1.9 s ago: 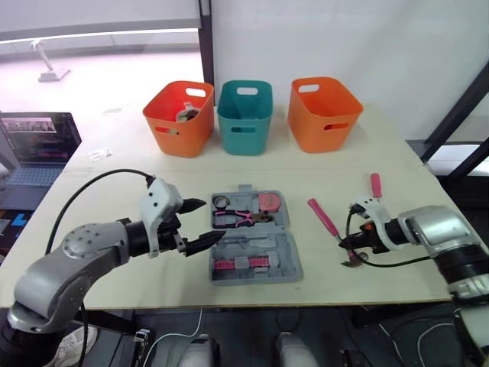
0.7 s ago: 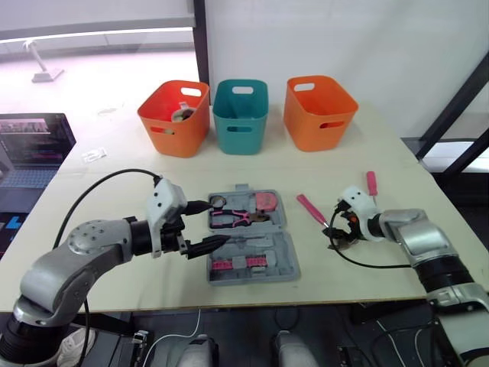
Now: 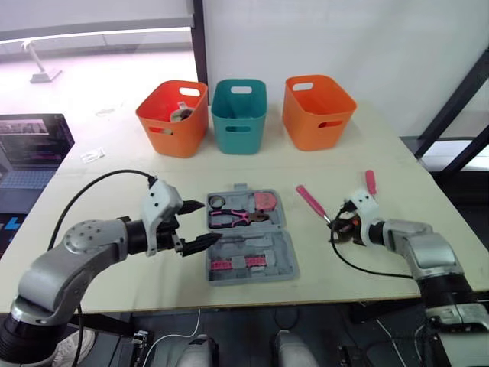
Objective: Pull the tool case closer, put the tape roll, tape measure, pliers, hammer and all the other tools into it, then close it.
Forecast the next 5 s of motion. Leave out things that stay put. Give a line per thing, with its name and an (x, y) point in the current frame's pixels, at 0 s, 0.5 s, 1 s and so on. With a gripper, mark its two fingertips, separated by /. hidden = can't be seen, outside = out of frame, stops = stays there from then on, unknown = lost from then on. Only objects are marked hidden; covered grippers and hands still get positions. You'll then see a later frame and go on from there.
pink-handled hammer: (321, 214) (297, 222) (271, 238) (260, 244) (250, 248) (246, 250) stops
left gripper: (206, 205)/(223, 235) (175, 214)/(194, 241) (154, 227)/(175, 252) (153, 228)/(174, 254) (153, 229)/(174, 254) (156, 230)/(177, 255) (161, 228)/(181, 254) (167, 225)/(187, 251) stops
right gripper: (327, 226)/(332, 222) (306, 227)/(308, 223) (282, 236)/(282, 232) (270, 243)/(270, 238) (260, 249)/(260, 244) (256, 253)/(256, 244) (250, 230)/(250, 216) (241, 232)/(243, 225) (239, 255)/(240, 251) (237, 241)/(239, 238) (237, 248)/(238, 244)

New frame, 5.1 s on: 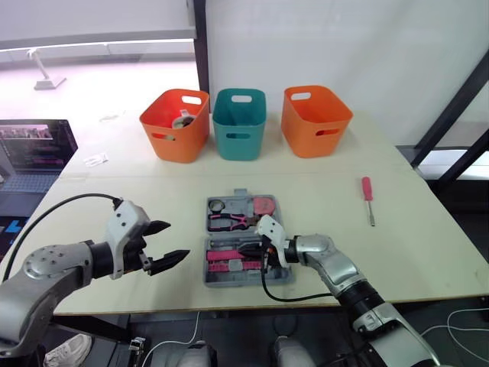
pink-handled screwdriver: (373, 197) (373, 197) (373, 197) (373, 197) (373, 197) (373, 197) (373, 197) (373, 197) (371, 197) (368, 196) (361, 204)
left gripper: (171, 224)/(190, 250) (95, 259)/(125, 273) (19, 294)/(59, 297) (60, 247)/(94, 257) (173, 187)/(191, 208) (197, 196)/(211, 220) (170, 207)/(191, 230) (141, 193)/(169, 214) (134, 188)/(165, 209) (139, 188)/(170, 210) (165, 196)/(189, 219)
right gripper: (237, 251)/(238, 247) (304, 239)/(318, 233) (370, 226)/(398, 219) (364, 216)/(393, 207) (376, 249)/(411, 245) (381, 237)/(416, 236) (363, 187)/(383, 186) (358, 191)/(381, 190) (354, 198)/(378, 196) (353, 205)/(373, 203) (358, 215)/(368, 213)

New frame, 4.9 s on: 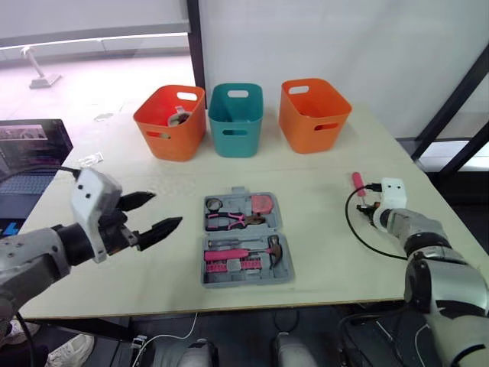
pink-handled screwdriver: (362, 196) (358, 232) (356, 242) (358, 248) (360, 249) (359, 243) (333, 215) (294, 236) (269, 259) (254, 269) (247, 274)
left gripper: (156, 194)/(183, 217) (201, 202)/(216, 229) (206, 197)/(223, 224) (200, 199)/(218, 227) (195, 202)/(213, 229) (195, 204)/(213, 231) (171, 218)/(191, 244) (153, 252)/(174, 280) (147, 268)/(168, 299) (144, 269)/(164, 302) (143, 269)/(162, 303)
right gripper: (357, 207)/(368, 205) (363, 248)/(368, 245) (344, 233)/(360, 226) (337, 234)/(357, 226) (344, 241)/(359, 235) (348, 238)/(357, 234) (321, 216)/(326, 209) (283, 241)/(284, 233) (261, 264)/(261, 256) (249, 273)/(248, 264) (238, 280)/(238, 262)

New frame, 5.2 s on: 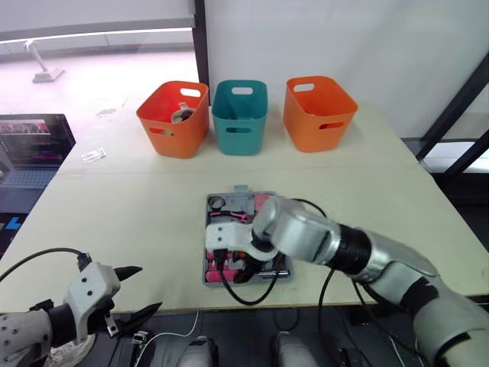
pink-handled hammer: (246, 253) (246, 253) (246, 253) (246, 253) (246, 253) (246, 253) (247, 253) (250, 253) (250, 257) (247, 264) (247, 266)
pink-handled screwdriver: (247, 274) (246, 274) (246, 274) (246, 274) (246, 274) (246, 274) (248, 275) (252, 275) (252, 280) (248, 289) (249, 292)
gray tool case: (248, 240) (248, 240) (248, 240) (248, 240) (248, 240) (248, 240) (249, 240) (252, 240) (251, 244) (248, 250) (248, 253)
left gripper: (143, 268)/(162, 302) (151, 245)/(170, 278) (161, 235)/(178, 268) (162, 237)/(173, 260) (162, 239)/(169, 251) (176, 236)/(178, 240) (203, 231)/(204, 234) (214, 232)/(215, 234) (214, 236)/(215, 238) (212, 242)/(212, 244) (209, 246)/(209, 248)
right gripper: (235, 281)/(235, 258) (225, 269)/(222, 252) (222, 265)/(222, 261) (249, 250)/(250, 246) (276, 234)/(278, 231) (289, 227)/(291, 224) (282, 230)/(284, 228) (281, 231)/(282, 229) (281, 235)/(283, 233) (280, 242)/(281, 240) (278, 243)/(280, 241)

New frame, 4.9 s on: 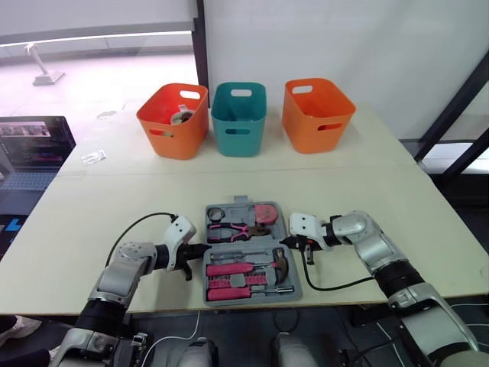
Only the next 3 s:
left gripper: (211, 245)/(211, 248) (200, 246)/(201, 248) (209, 242)/(209, 244) (221, 259)/(221, 261) (233, 276)/(234, 279) (232, 280)/(232, 283) (143, 265)/(144, 267)
right gripper: (279, 242)/(280, 241) (277, 244)/(278, 242) (289, 213)/(293, 204) (275, 208)/(279, 202) (260, 204)/(264, 200) (267, 194)/(267, 190) (278, 206)/(288, 201)

